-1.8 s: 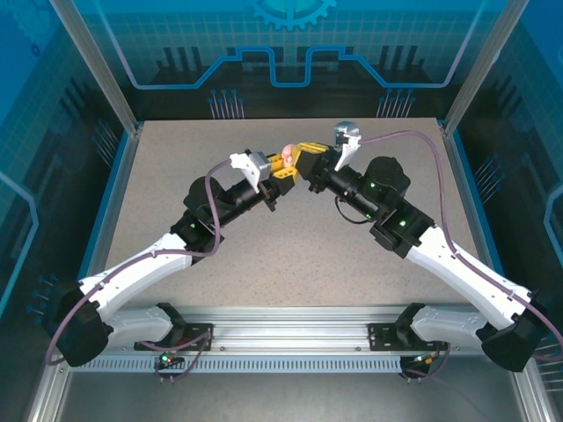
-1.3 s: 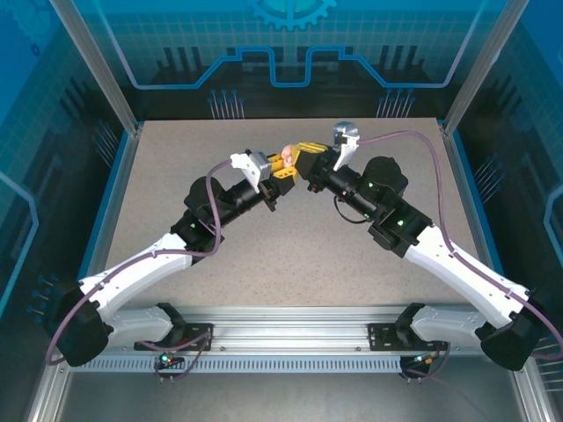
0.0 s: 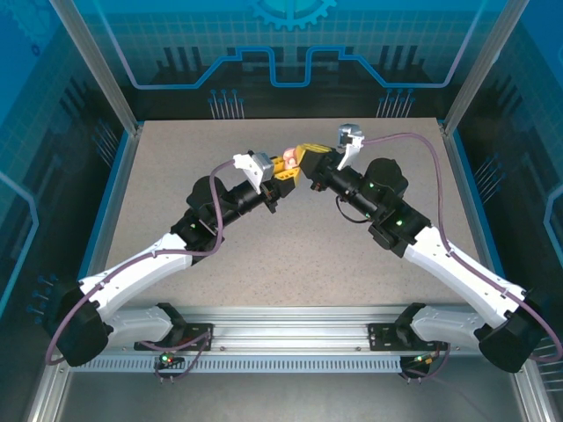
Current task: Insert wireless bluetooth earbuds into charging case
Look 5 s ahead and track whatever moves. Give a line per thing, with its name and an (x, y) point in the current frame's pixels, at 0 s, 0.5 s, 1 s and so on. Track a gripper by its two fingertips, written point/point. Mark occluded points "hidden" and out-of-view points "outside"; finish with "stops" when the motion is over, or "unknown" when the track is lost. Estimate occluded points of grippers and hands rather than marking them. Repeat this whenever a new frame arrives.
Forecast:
pink earbud charging case: (292, 159) (293, 158) (286, 153) (281, 152) (281, 153) (281, 155) stops
robot's left gripper: (292, 160)/(297, 165) (292, 159)/(297, 164) (285, 154)/(290, 159) (280, 154)/(285, 159) (280, 154)/(285, 159) (280, 156)/(286, 161) stops
robot's right gripper: (302, 146)/(304, 146) (305, 143)/(307, 143) (335, 151)/(338, 151) (320, 207)/(322, 208) (321, 228)/(324, 229) (319, 232)/(326, 233) (318, 232)/(327, 233) (319, 232)/(328, 234) (320, 232)/(328, 235) (322, 233)/(326, 234) (322, 229)/(326, 230)

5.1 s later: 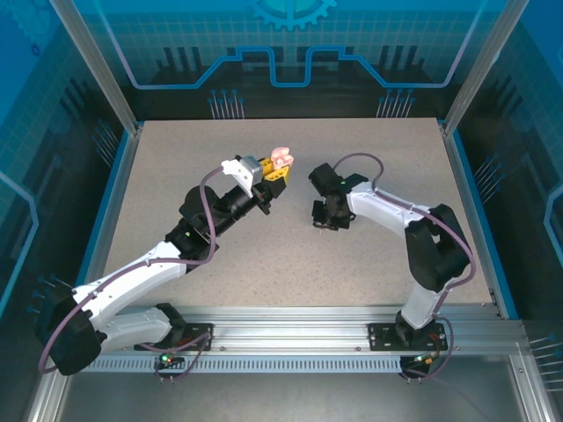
pink earbud charging case: (281, 158) (284, 161) (291, 168) (295, 169) (295, 168) (295, 168) (295, 169) (295, 168) (296, 167) (301, 177) (306, 180)
pink wireless earbud: (321, 229) hidden hidden hidden hidden hidden hidden hidden (300, 169) hidden hidden
robot's left gripper: (280, 159)/(285, 164) (282, 162)/(287, 167) (291, 171)/(295, 176) (294, 168)/(298, 174) (294, 168)/(298, 174) (294, 169)/(298, 174) (293, 170)/(298, 175) (293, 168)/(298, 173) (294, 168)/(298, 174) (300, 173)/(304, 178) (304, 178)/(308, 182)
robot's right gripper: (322, 224)/(326, 225) (324, 160)/(329, 161) (331, 133)/(336, 134) (306, 145)/(312, 145) (303, 154)/(308, 154) (300, 157)/(305, 157) (297, 162)/(304, 161) (299, 141)/(318, 142) (283, 137)/(300, 139) (308, 157)/(327, 158) (346, 193)/(366, 201)

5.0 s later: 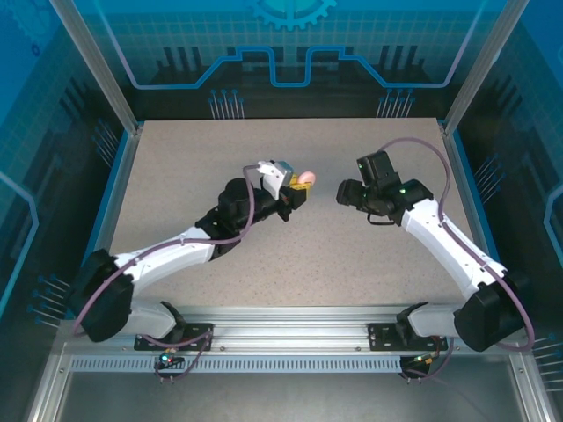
pink earbud charging case: (306, 180) (317, 190) (325, 184) hidden hidden (307, 192) stops
robot's left gripper: (304, 178)/(308, 182) (318, 191)/(323, 193) (316, 184)/(321, 184) (307, 189)/(311, 188) (299, 190)/(314, 189) (276, 168)/(304, 168) (236, 155)/(269, 157) (208, 174)/(242, 181) (187, 183)/(220, 186) (184, 198)/(215, 200) (187, 193)/(216, 195)
robot's right gripper: (346, 193)/(366, 200) (354, 209)/(374, 218) (357, 206)/(377, 216) (358, 206)/(378, 216) (357, 200)/(377, 210) (353, 192)/(383, 206) (372, 183)/(405, 196) (396, 181)/(429, 191) (383, 196)/(414, 201) (370, 199)/(401, 199) (366, 198)/(396, 197)

